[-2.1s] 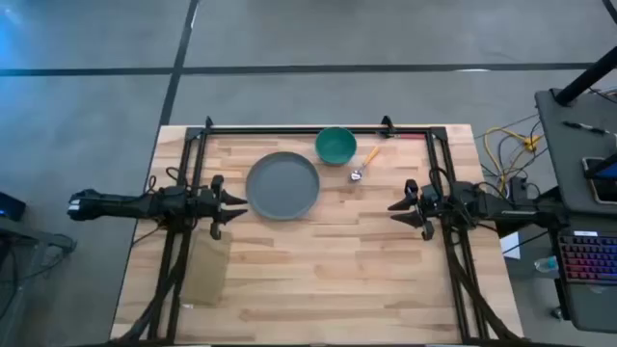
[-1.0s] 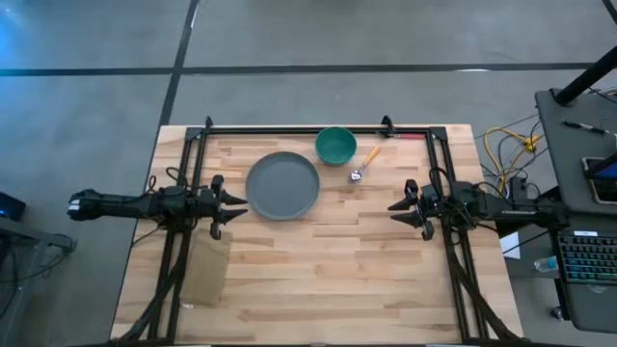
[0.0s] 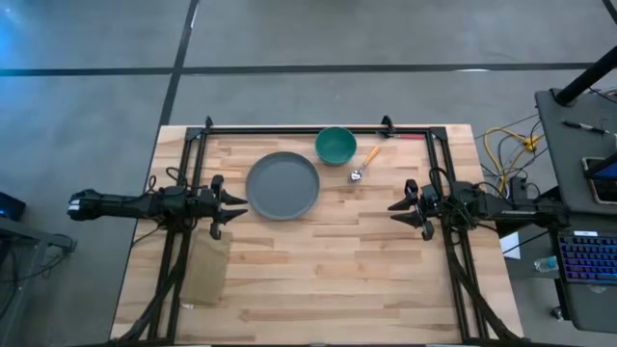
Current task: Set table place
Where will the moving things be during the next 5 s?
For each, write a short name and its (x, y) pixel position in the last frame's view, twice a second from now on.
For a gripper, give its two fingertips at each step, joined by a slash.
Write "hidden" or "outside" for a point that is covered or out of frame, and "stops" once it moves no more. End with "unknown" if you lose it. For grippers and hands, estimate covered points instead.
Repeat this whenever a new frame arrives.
robot's left gripper: (247, 205)/(247, 211) (247, 203)/(247, 210) (224, 183)/(223, 190) (213, 164)/(209, 167) (213, 160)/(209, 162) (241, 177)/(240, 180) (256, 184)/(257, 187) (276, 188)/(279, 192) (289, 200)/(289, 201) (287, 208)/(287, 208) (284, 213)/(284, 213)
robot's right gripper: (390, 216)/(388, 209) (389, 209)/(387, 202) (394, 196)/(392, 190) (401, 172)/(398, 172) (409, 156)/(407, 156) (409, 155)/(406, 155) (382, 156)/(382, 156) (375, 163)/(380, 164) (362, 161)/(368, 160) (358, 150)/(364, 149) (361, 148)/(366, 147)

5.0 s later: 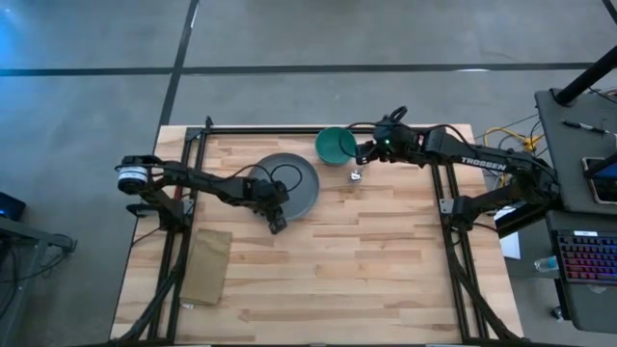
gray plate: (282, 187) (284, 198) (297, 216) (307, 226) (308, 227) (308, 227) (308, 227) (312, 233) (317, 239) (321, 245) (321, 245)
robot's left gripper: (284, 213)/(284, 213) (284, 225)/(284, 225) (303, 245)/(303, 245) (323, 254)/(323, 254) (305, 224)/(305, 224) (284, 188)/(284, 188) (282, 195)/(282, 195) (286, 203)/(286, 203) (297, 211)/(297, 211) (294, 193)/(294, 193) (274, 187)/(276, 189)
robot's right gripper: (361, 148)/(366, 147) (364, 152)/(369, 151) (372, 167)/(376, 166) (375, 177)/(379, 176) (374, 174)/(378, 173) (369, 171)/(373, 170) (369, 171)/(373, 170) (373, 173)/(377, 172) (373, 173)/(378, 172) (362, 161)/(370, 159) (351, 148)/(361, 147)

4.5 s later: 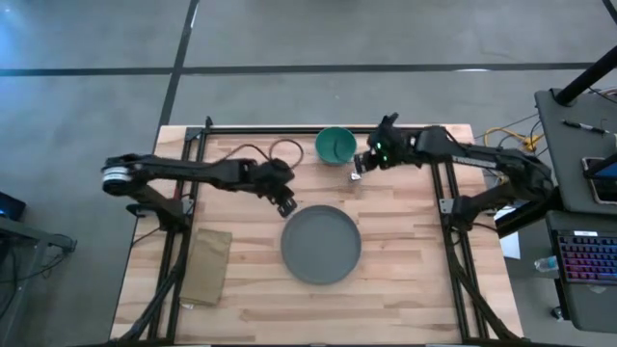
green bowl: (335, 146) (335, 146) (336, 146) (338, 147) (340, 147) (341, 148) (340, 159) (340, 172) (335, 195) (335, 225) (325, 239)
robot's left gripper: (294, 193)/(294, 193) (274, 187)/(276, 189) (268, 193)/(270, 194) (268, 194)/(270, 195) (268, 196)/(269, 198) (267, 203)/(268, 205) (259, 208)/(261, 210) (259, 212)/(260, 214) (256, 216)/(257, 218) (257, 222)/(258, 224) (256, 222)/(258, 224)
robot's right gripper: (362, 161)/(370, 159) (351, 148)/(361, 147) (351, 146)/(361, 145) (355, 146)/(365, 144) (356, 146)/(362, 145) (357, 146)/(358, 145) (355, 153)/(356, 153) (357, 163)/(357, 163) (349, 184)/(349, 184) (348, 213)/(348, 213) (338, 227)/(338, 227)

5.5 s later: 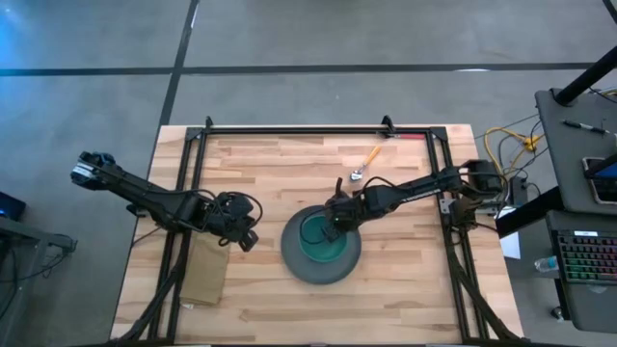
pink-handled fork: (400, 136) (400, 136) hidden hidden (400, 136) (400, 136) (400, 136) (400, 136) (396, 144) (392, 153) (389, 161)
robot's left gripper: (256, 222)/(257, 224) (256, 217)/(258, 220) (258, 209)/(260, 212) (259, 201)/(261, 204) (260, 190)/(263, 192) (261, 185)/(264, 187) stops
robot's right gripper: (337, 227)/(337, 227) (334, 228)/(339, 225) (348, 183)/(356, 181) (380, 155)/(387, 152) (397, 132)/(402, 128) (402, 139)/(406, 134) (400, 140)/(402, 136) (398, 139)/(401, 135) (398, 139)/(400, 135) (398, 157)/(400, 155) (388, 165)/(390, 162)

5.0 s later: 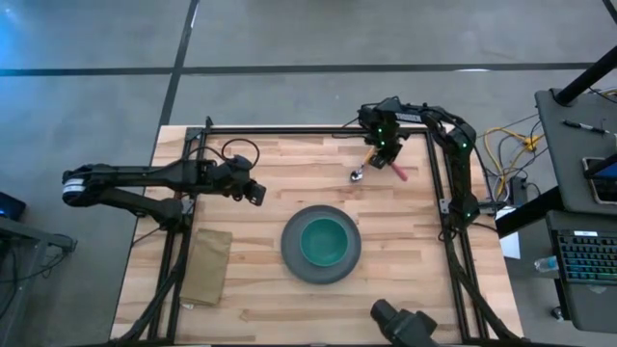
pink-handled fork: (389, 161) (391, 171) (390, 194) (383, 224) (376, 236) stops
orange-handled spoon: (364, 164) (364, 164) (364, 164) (364, 164) (364, 164) (364, 164) (364, 164) (364, 164) (364, 164) (365, 163) (351, 168)
robot's left gripper: (259, 185)/(262, 187) (259, 185)/(262, 187) (258, 188)/(261, 190) (259, 197)/(261, 200) (259, 206)/(261, 209) (258, 208)/(260, 211) (258, 206)/(260, 210) (258, 204)/(260, 207) (258, 202)/(260, 205) (258, 200)/(260, 203) (254, 196)/(257, 199)
robot's right gripper: (388, 165)/(390, 162) (387, 170)/(388, 170) (391, 197)/(392, 197) (384, 224)/(385, 224) (374, 238)/(376, 238) (370, 240)/(374, 240) (366, 192)/(370, 192) (369, 164)/(373, 165) (360, 161)/(368, 161) (362, 163)/(370, 164) (357, 166)/(358, 166)

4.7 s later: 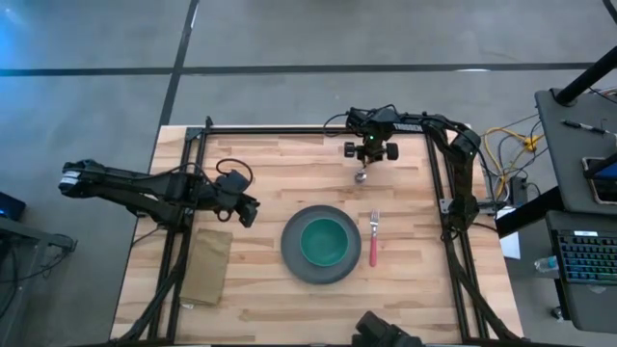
orange-handled spoon: (365, 162) (341, 172) (322, 179) (314, 182) (313, 184) stops
robot's left gripper: (257, 200)/(260, 203) (255, 195)/(257, 198) (256, 177)/(258, 178) (272, 171)/(275, 171) (279, 168)/(282, 167) (288, 166)/(290, 165) stops
robot's right gripper: (363, 162)/(368, 163) (342, 173)/(343, 173) (319, 178)/(320, 178) (308, 178)/(309, 177) (310, 184)/(311, 183) stops

